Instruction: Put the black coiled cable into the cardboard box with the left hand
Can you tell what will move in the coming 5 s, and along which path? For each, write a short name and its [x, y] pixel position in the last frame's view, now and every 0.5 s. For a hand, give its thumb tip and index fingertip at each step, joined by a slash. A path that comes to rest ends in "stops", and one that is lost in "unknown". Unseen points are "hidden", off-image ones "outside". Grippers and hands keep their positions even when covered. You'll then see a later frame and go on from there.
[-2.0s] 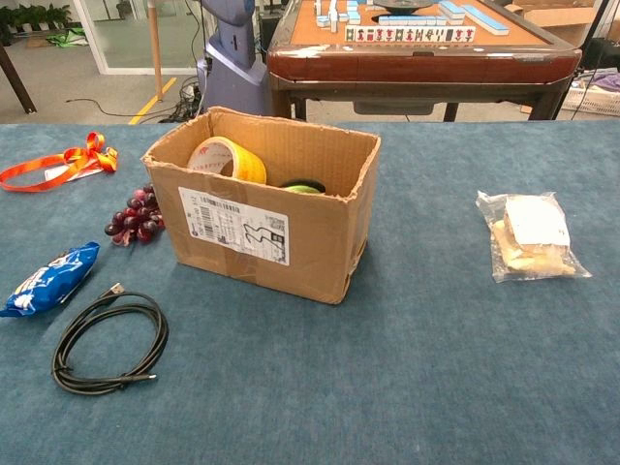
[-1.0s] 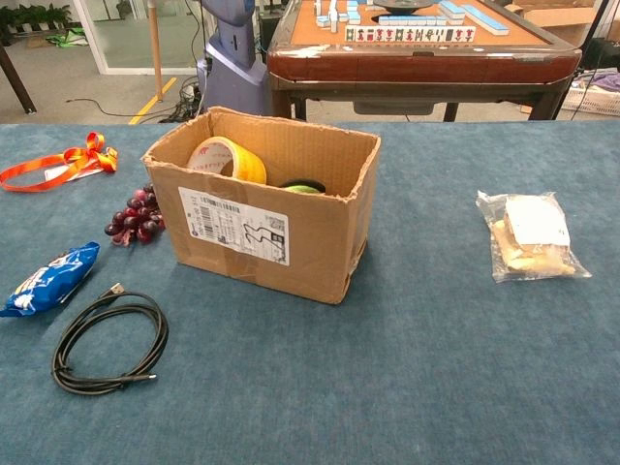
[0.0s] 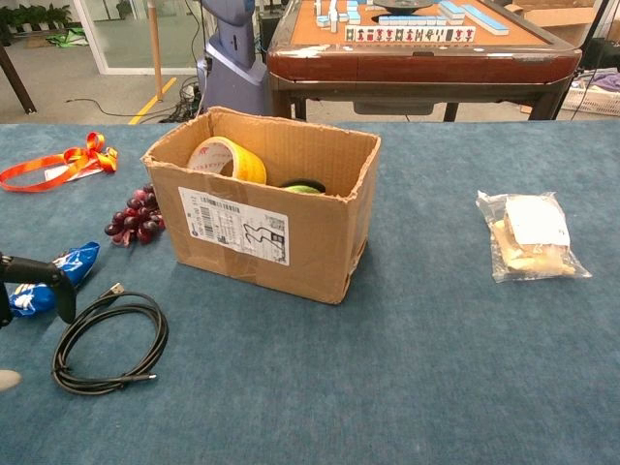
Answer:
black coiled cable: [109, 343] [109, 343] [109, 343] [109, 343] [109, 343] [107, 342] [100, 338] [56, 319] [27, 260] [8, 189] [19, 127]
left robot hand: [18, 378]/[70, 321] [52, 381]/[98, 330] [55, 398]/[101, 350] [57, 412]/[98, 366] [62, 402]/[90, 373] [64, 393]/[82, 374] [57, 384]/[66, 369] [10, 335]/[16, 320] outside outside outside

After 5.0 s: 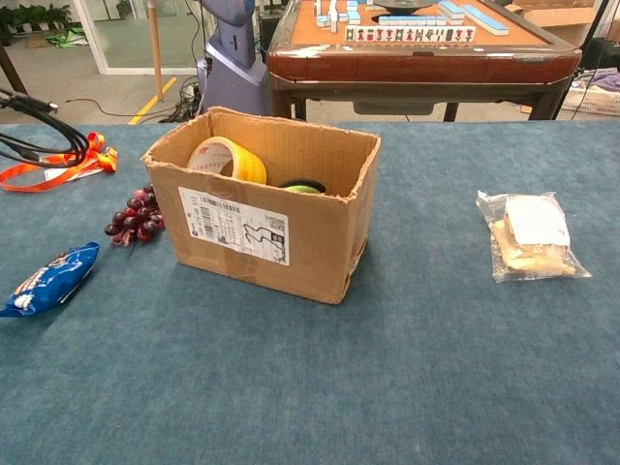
black coiled cable: [19, 127] [71, 100] [133, 66] [209, 85] [233, 112] [209, 145] [203, 154] [217, 169] [221, 172] stops
left robot hand: outside [42, 61]/[43, 46] [113, 21]/[115, 7] [198, 45]/[200, 30] [223, 77]/[227, 61] [205, 109]/[255, 35] [193, 116]/[242, 45] [183, 128]/[233, 63] [115, 115]/[162, 66] [36, 127]/[87, 77] outside

